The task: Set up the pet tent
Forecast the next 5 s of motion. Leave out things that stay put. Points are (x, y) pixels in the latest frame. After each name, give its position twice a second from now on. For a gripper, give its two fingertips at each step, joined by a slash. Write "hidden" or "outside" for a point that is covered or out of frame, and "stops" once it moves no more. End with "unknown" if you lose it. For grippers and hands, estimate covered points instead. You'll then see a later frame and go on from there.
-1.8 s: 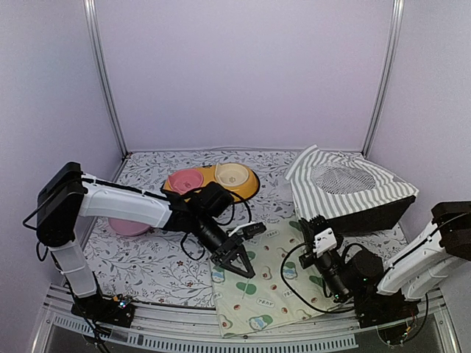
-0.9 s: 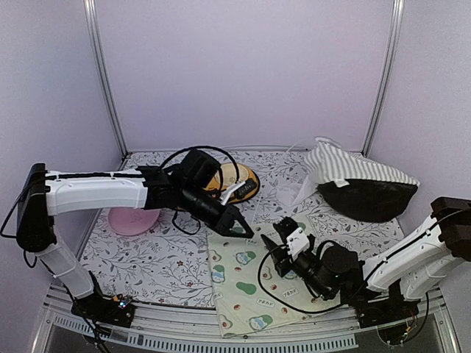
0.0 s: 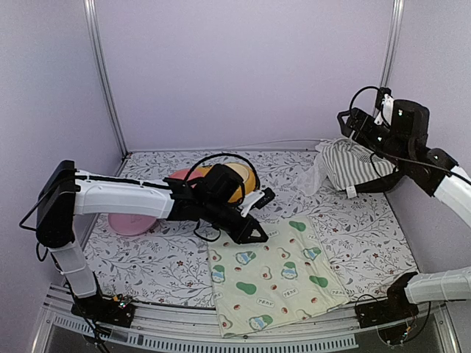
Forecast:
striped fabric pet tent: (353, 168) (356, 165) (357, 136) (354, 105) (324, 53) (318, 56) (312, 59) (305, 57) (297, 56) (280, 41) (273, 31)
thin white tent pole: (291, 140) (290, 138) (287, 118) (280, 97) (246, 72) (242, 74) (239, 75) (236, 74) (233, 74) (217, 66) (210, 60)
thin white tent pole: (302, 179) (303, 183) (311, 178) (318, 171) (315, 150) (313, 142) (311, 133) (310, 131) (309, 129) (314, 122) (315, 115)
robot's left gripper: (266, 239)/(266, 239) (272, 253)/(272, 253) (273, 257)/(273, 257) (261, 255)/(261, 255) (248, 257)/(249, 257) (249, 259)/(249, 259) (251, 259)/(251, 259) (253, 257)/(253, 258) (253, 254)/(253, 255) (263, 236)/(263, 236) (260, 226)/(260, 226)
robot's right gripper: (338, 116)/(359, 128) (338, 134)/(356, 145) (335, 150)/(338, 151) (315, 107)/(316, 108) (301, 109)/(302, 109) (304, 119)/(304, 119) (303, 123)/(304, 122) (303, 121)/(304, 120) (301, 115)/(302, 115) (300, 76)/(300, 75) (294, 50)/(294, 50)

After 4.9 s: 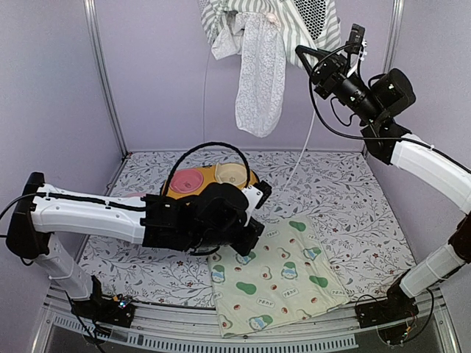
striped fabric pet tent: (270, 31) (295, 36) (320, 40) (341, 52) (366, 64) (377, 71) (375, 73) (377, 73) (378, 73) (377, 79) (375, 79)
thin white tent pole: (208, 60) (220, 57) (232, 54) (251, 65) (277, 80) (288, 86) (289, 86) (290, 87) stops
thin white tent pole: (314, 115) (321, 118) (328, 121) (323, 120) (318, 114) (314, 111) (314, 110) (322, 112) (332, 115) (339, 110) (349, 120)
robot's left gripper: (261, 226)/(261, 226) (258, 224)/(258, 225) (276, 228)/(277, 228) (267, 240)/(267, 240) (268, 233)/(268, 234) (272, 220)/(273, 220) (274, 218)/(274, 218) (276, 221)/(277, 221) (279, 228)/(280, 228) (282, 229)/(282, 229) (288, 233)/(288, 233)
robot's right gripper: (295, 50)/(295, 49) (298, 56)/(298, 56) (314, 76)/(315, 76) (296, 102)/(300, 101) (296, 121)/(313, 122) (304, 144)/(325, 146) (315, 151)/(337, 156) (325, 139)/(344, 149) (327, 114)/(349, 126) (349, 77)/(371, 89) (347, 95)/(354, 98)

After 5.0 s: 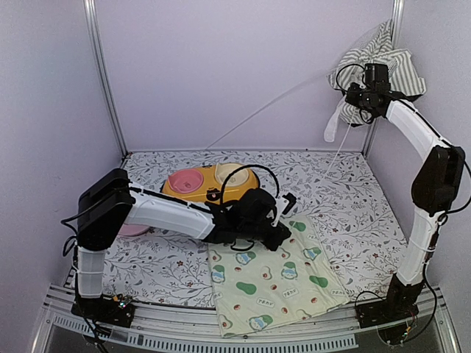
striped fabric pet tent: (375, 79) (362, 52) (339, 35) (326, 34) (304, 24) (295, 16) (266, 53) (262, 58) (256, 52) (251, 47) (249, 46)
thin white tent pole: (291, 90) (285, 71) (267, 60) (259, 57) (244, 46) (218, 27) (189, 63) (175, 69) (167, 69) (165, 73) (166, 75)
thin white tent pole: (350, 121) (354, 107) (351, 100) (342, 110) (338, 113) (338, 85) (321, 103) (313, 108) (310, 105) (312, 99) (324, 97)
robot's left gripper: (288, 233)/(288, 233) (262, 178)/(278, 186) (215, 104)/(231, 110) (221, 102)/(236, 113) (218, 104)/(219, 104) (197, 57)/(197, 57) (182, 146)/(182, 146) (174, 146)/(175, 146) (164, 144)/(165, 144) (156, 144)/(157, 144) (145, 145)/(146, 145)
robot's right gripper: (350, 95)/(351, 96) (349, 80)/(350, 81) (335, 61)/(335, 61) (319, 55)/(320, 55) (307, 51)/(308, 50) (320, 20)/(321, 20) (295, 81)/(296, 81) (290, 92)/(290, 91) (290, 86)/(291, 85) (289, 75)/(290, 74) (292, 63)/(293, 63)

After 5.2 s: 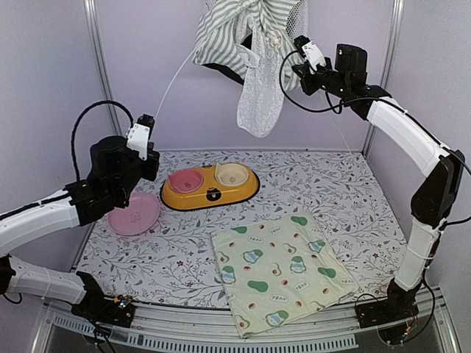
striped fabric pet tent: (252, 48) (265, 56) (278, 64) (291, 72) (305, 76) (313, 69) (317, 84) (319, 111) (318, 117) (308, 108) (289, 114)
thin white tent pole: (174, 79) (189, 79) (203, 80) (217, 81) (224, 84) (224, 84) (229, 88) (239, 100) (246, 109) (243, 114) (224, 128)
thin white tent pole: (324, 99) (326, 109) (329, 119) (331, 128) (377, 106) (387, 91) (380, 119) (373, 151) (375, 147) (366, 131) (342, 123)
robot's left gripper: (152, 145)/(153, 145) (169, 150)/(170, 151) (181, 150)/(181, 151) (184, 145)/(184, 145) (192, 146)/(192, 146) (194, 146)/(194, 147) (194, 147)/(195, 147) (203, 155)/(203, 155) (208, 163)/(208, 163) (222, 149)/(222, 150) (213, 143)/(226, 151)
robot's right gripper: (291, 68)/(292, 68) (282, 106)/(283, 106) (300, 95)/(301, 95) (298, 91)/(315, 85) (333, 65)/(359, 67) (338, 46)/(364, 52) (354, 42)/(375, 51) (306, 80)/(319, 90) (300, 74)/(308, 85) (225, 108)/(230, 110) (233, 125)/(233, 125)

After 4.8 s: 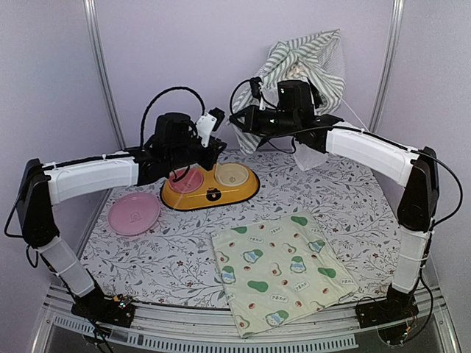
striped fabric pet tent: (296, 96) (273, 155) (266, 155) (266, 159) (282, 167) (270, 171) (249, 183) (250, 181) (251, 181) (253, 182) (254, 184)
thin white tent pole: (235, 118) (199, 152) (194, 158) (195, 171) (206, 185) (200, 189) (190, 199) (190, 199) (190, 199) (189, 200) (188, 206)
thin white tent pole: (353, 114) (317, 143) (309, 139) (304, 142) (313, 158) (300, 168) (276, 188) stops
robot's left gripper: (220, 143)/(226, 146) (193, 156)/(206, 162) (198, 167)/(211, 172) (202, 175)/(215, 177) (203, 172)/(219, 177) (211, 112)/(233, 118) (250, 138)/(267, 142) (256, 140)/(267, 145) (235, 155)/(244, 160) (252, 161)/(252, 161) (258, 157)/(258, 157)
robot's right gripper: (230, 120)/(230, 120) (239, 131)/(239, 131) (225, 143)/(225, 143) (204, 168)/(212, 167) (297, 102)/(313, 108) (290, 154)/(299, 160) (268, 157)/(280, 162) (287, 152)/(299, 158) (308, 129)/(318, 138) (288, 129)/(296, 136) (277, 144)/(285, 151)

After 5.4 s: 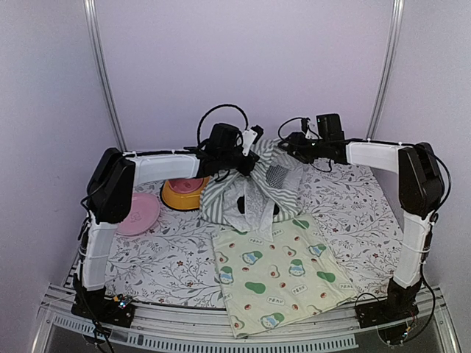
thin white tent pole: (188, 208) (188, 210) (188, 210) (188, 211) (188, 213) (188, 213) (188, 213) (188, 213) (188, 213) (190, 211) (199, 197)
robot's left gripper: (257, 159)/(258, 160) (258, 164)/(259, 165) (259, 167)/(260, 167) (260, 169)/(260, 170) (263, 171)/(263, 172) (256, 166)/(265, 171) (204, 173)/(220, 178) (174, 216)/(192, 221) (180, 220)/(194, 226) (189, 223)/(189, 223) (216, 184)/(217, 184)
robot's right gripper: (279, 145)/(288, 152) (277, 132)/(286, 138) (273, 143)/(278, 146) (276, 151)/(276, 151) (267, 163)/(267, 163) (265, 159)/(270, 161) (271, 146)/(280, 150) (272, 154)/(282, 157) (271, 158)/(280, 160) (268, 155)/(269, 155) (229, 169)/(229, 169)

